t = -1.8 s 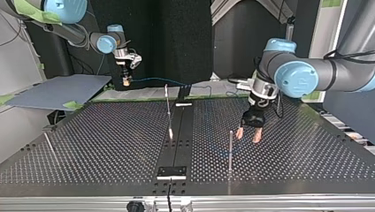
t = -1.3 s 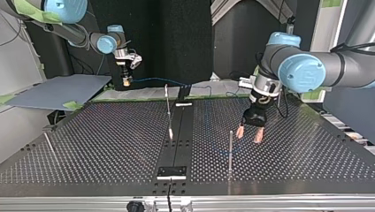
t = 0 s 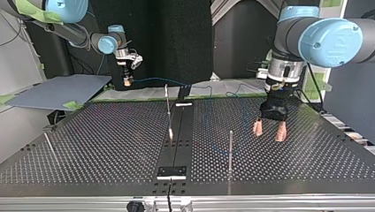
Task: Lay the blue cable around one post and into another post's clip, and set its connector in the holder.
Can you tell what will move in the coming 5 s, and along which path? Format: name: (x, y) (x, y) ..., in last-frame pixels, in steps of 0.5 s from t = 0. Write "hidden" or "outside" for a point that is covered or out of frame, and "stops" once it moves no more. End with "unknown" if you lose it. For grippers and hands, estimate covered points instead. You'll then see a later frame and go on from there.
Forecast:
robot's left gripper: (270, 128) (285, 136) (297, 139) (276, 127) (272, 127) (270, 126) (269, 125) (270, 125) (271, 125) (269, 125) (266, 124)

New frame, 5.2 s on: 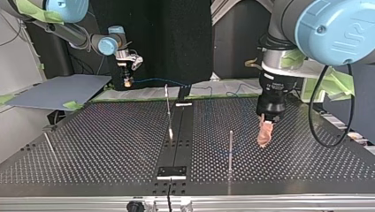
blue cable: (207, 108) (207, 108) (207, 108) (207, 108) (208, 108) (209, 109) (211, 109) (212, 109) (213, 109) stops
robot's left gripper: (266, 124) (266, 124) (248, 119) (218, 100) (205, 81) (198, 63) (201, 43) (209, 32) (208, 36) (210, 46) (199, 52)
robot's right gripper: (129, 82) (129, 83) (129, 82) (131, 82) (127, 81) (127, 86) (132, 87) (133, 89) (139, 88) (145, 86) (148, 87)

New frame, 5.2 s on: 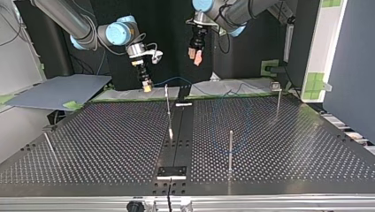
robot's left gripper: (195, 55) (186, 63) (183, 67) (181, 66) (184, 69) (183, 71) (184, 73) (182, 73) (178, 72) (183, 76) (182, 77)
robot's right gripper: (148, 87) (152, 86) (152, 87) (152, 88) (153, 86) (153, 83) (153, 82) (150, 82) (145, 82) (140, 77) (140, 77)

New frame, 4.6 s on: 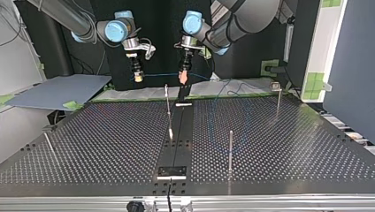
robot's left gripper: (183, 77) (181, 77) (182, 77) (183, 81) (178, 83) (181, 85) (182, 85) (181, 90) (181, 93) stops
robot's right gripper: (139, 77) (139, 78) (139, 81) (135, 83) (134, 83) (131, 83) (132, 85) (131, 86) (129, 87) stops

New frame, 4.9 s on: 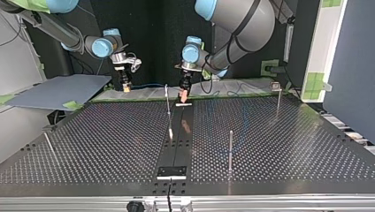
robot's left gripper: (183, 94) (178, 90) (183, 88) (180, 85) (177, 83) (177, 85) (173, 84) stops

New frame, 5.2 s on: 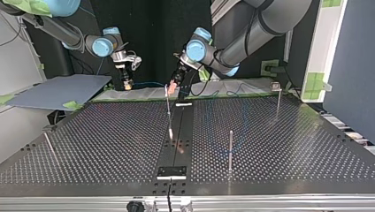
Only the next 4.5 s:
robot's left gripper: (173, 86) (175, 79) (173, 61) (171, 52) (183, 74) (211, 92) (240, 104) (263, 116) (258, 117) (267, 116)

